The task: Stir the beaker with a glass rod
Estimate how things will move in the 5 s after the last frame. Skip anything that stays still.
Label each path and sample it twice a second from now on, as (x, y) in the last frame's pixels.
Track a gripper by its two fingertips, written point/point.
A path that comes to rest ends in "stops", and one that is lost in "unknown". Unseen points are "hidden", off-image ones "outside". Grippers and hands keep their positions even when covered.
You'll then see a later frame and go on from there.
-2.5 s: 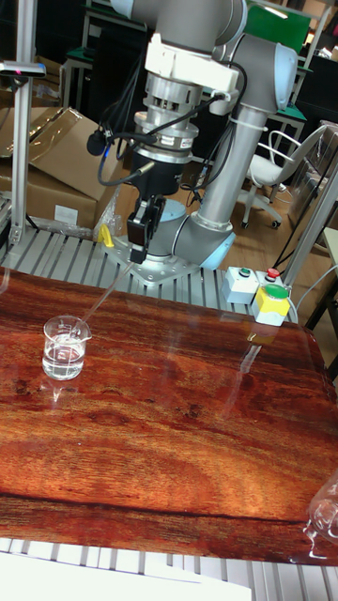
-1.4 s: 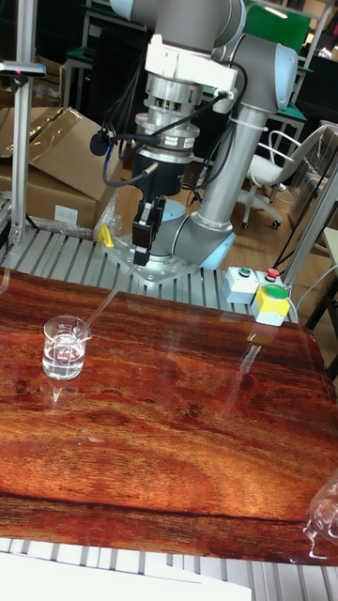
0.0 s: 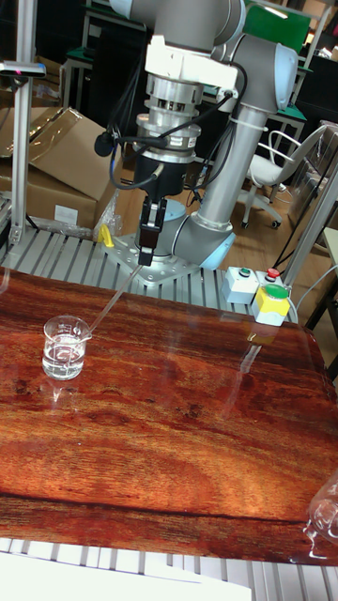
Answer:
glass rod: (105, 312) (105, 312) (104, 311) (101, 310) (98, 309) (95, 308) (98, 308) (94, 306) (97, 307) (100, 308) (96, 307)
black two-finger gripper: (145, 264)/(145, 261) (145, 264)/(145, 261) (143, 264)/(144, 260) (141, 263)/(142, 260) (137, 262)/(138, 259) (135, 262)/(137, 259) (138, 262)/(140, 259) (135, 261)/(137, 258) (138, 261)/(140, 258) (141, 261)/(143, 258) (136, 260)/(138, 257)

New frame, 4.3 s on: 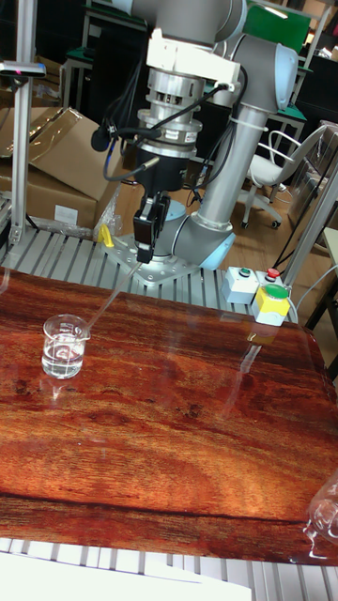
glass rod: (102, 309) (98, 307) (95, 305) (93, 303) (92, 302) (97, 306) (94, 306) (94, 307) (94, 308) (92, 308) (89, 309)
black two-finger gripper: (143, 261)/(145, 259) (138, 260)/(140, 257) (135, 259)/(137, 256) (134, 257)/(136, 254) (133, 256)/(135, 253) (136, 257)/(139, 255) (132, 259)/(134, 257) (131, 260)/(134, 257) (132, 260)/(134, 258) (129, 261)/(132, 258) (126, 261)/(128, 258)

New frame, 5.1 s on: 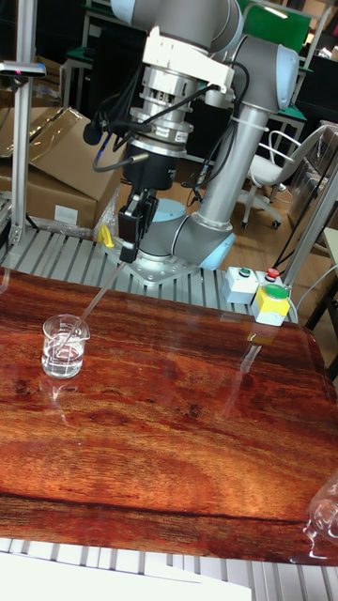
glass rod: (89, 309) (91, 310) (94, 310) (94, 311) (94, 311) (93, 312) (93, 312) (92, 313) (91, 313) (94, 316) (95, 317)
black two-finger gripper: (126, 261)/(128, 258) (127, 262)/(130, 259) (129, 262)/(132, 260) (128, 263)/(132, 260) (128, 264)/(131, 261) (127, 265)/(130, 262) (127, 266)/(130, 263) (126, 267)/(129, 264) (125, 268)/(128, 265) (128, 271)/(131, 269) (129, 273)/(132, 270)

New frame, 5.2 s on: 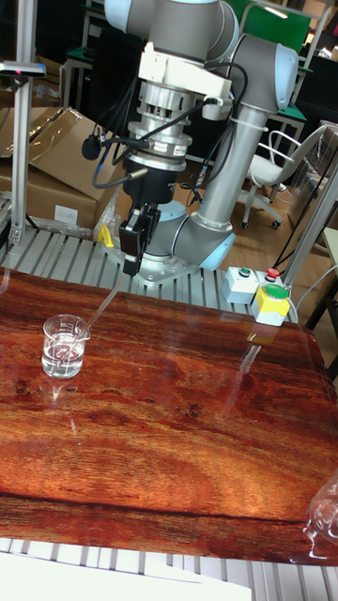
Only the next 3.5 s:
glass rod: (95, 317) (93, 317) (93, 317) (94, 318) (102, 323) (105, 325) stops
black two-finger gripper: (129, 274)/(132, 271) (128, 274)/(132, 271) (129, 274)/(132, 271) (130, 275)/(133, 272) (132, 275)/(134, 273) (139, 269)/(142, 267) (150, 259)/(153, 258) (179, 254)/(184, 254)

